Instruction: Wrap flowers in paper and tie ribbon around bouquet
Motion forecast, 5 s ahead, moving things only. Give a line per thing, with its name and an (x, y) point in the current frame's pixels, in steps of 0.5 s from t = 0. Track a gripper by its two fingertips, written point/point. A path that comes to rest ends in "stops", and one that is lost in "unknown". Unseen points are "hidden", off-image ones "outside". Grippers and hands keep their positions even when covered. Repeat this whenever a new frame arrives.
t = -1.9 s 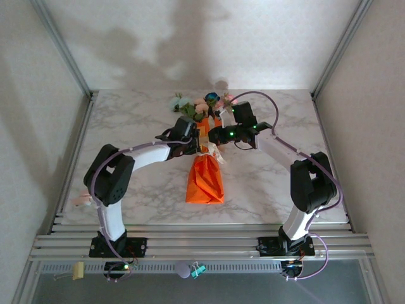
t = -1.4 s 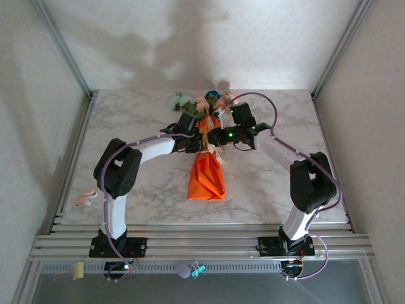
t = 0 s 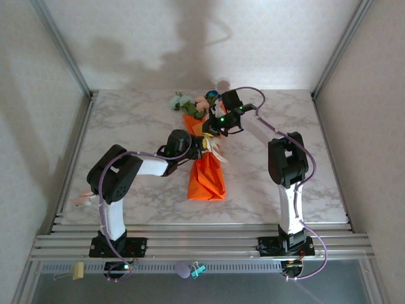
robot's right gripper: (202, 133)/(202, 133) (202, 128)/(208, 130) (202, 132)/(210, 133) (194, 129)/(200, 129) (197, 136)/(205, 134) (204, 145)/(216, 133) (231, 141)/(239, 142) (225, 149)/(233, 152) (224, 152)/(227, 153) (225, 145)/(226, 145) (206, 130)/(207, 130)

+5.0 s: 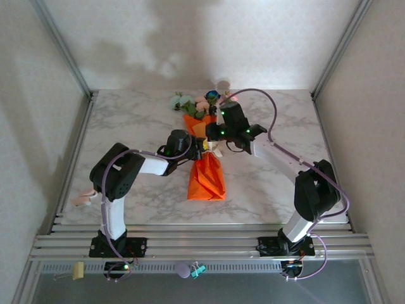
cream ribbon: (213, 146) (206, 144) (204, 137) (204, 132) (209, 127) (210, 130) (208, 137) (210, 148) (217, 165) stops
robot's right gripper: (207, 130)/(207, 130) (192, 119)/(192, 119) (188, 105)/(189, 105) (193, 95)/(193, 95) (208, 92)/(209, 92) (200, 98)/(200, 98) (198, 104)/(198, 104) (209, 151)/(209, 151) (223, 172)/(224, 172) (225, 168)/(227, 167) (223, 182)/(233, 163)

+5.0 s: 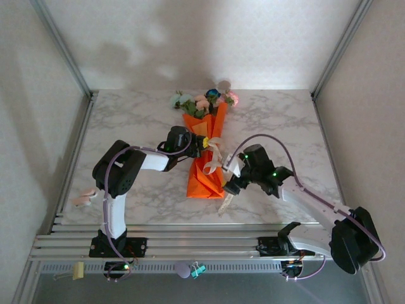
cream ribbon: (218, 167) (219, 168) (219, 168) (218, 163) (215, 150) (213, 148) (215, 148) stops
robot's right gripper: (223, 183)/(233, 163) (212, 179)/(211, 163) (209, 165)/(209, 164) (209, 148)/(209, 148) (207, 133)/(207, 132) (206, 133)/(206, 133) (208, 134)/(208, 134) (209, 133)/(209, 133) stops

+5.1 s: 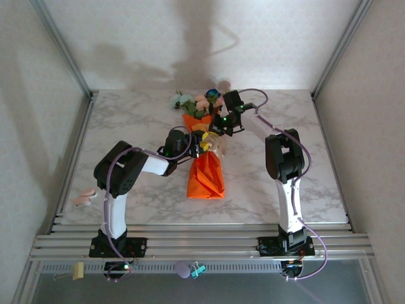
robot's left gripper: (208, 142)/(207, 135) (209, 141)/(209, 134) (209, 141)/(208, 136) (208, 140)/(208, 140) (209, 137)/(209, 137) (208, 141)/(208, 141) (206, 139)/(206, 139) (204, 140)/(204, 139) (202, 148)/(204, 136) (199, 149)/(200, 144) (203, 144)/(206, 133)
robot's right gripper: (210, 132)/(210, 132) (210, 138)/(211, 138) (210, 141)/(210, 141) (209, 141)/(209, 141) (211, 139)/(219, 138) (207, 153)/(215, 139) (205, 147)/(208, 140) (205, 143)/(205, 143) stops

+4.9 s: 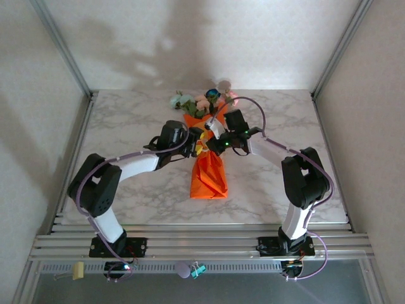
robot's left gripper: (202, 146)/(204, 134) (202, 147)/(208, 137) (204, 146)/(207, 142) (207, 143)/(207, 143) (207, 144)/(207, 144) (207, 145)/(207, 145) (206, 145)/(207, 143) (202, 145)/(208, 137) (199, 144)/(199, 144) (202, 139)/(206, 138) (205, 142)/(209, 141)

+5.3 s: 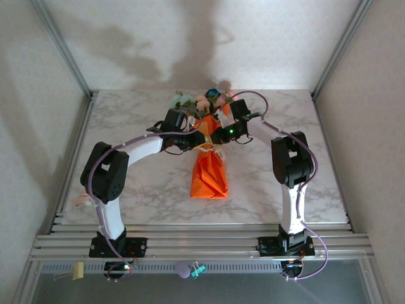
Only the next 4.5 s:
robot's right gripper: (211, 141)/(211, 141) (212, 140)/(212, 140) (213, 140)/(213, 140) (213, 140)/(213, 140) (213, 140)/(213, 140) (213, 141)/(213, 141) (214, 139)/(218, 139) (227, 137)/(229, 138) (224, 147)/(228, 148) (214, 149)/(220, 149)

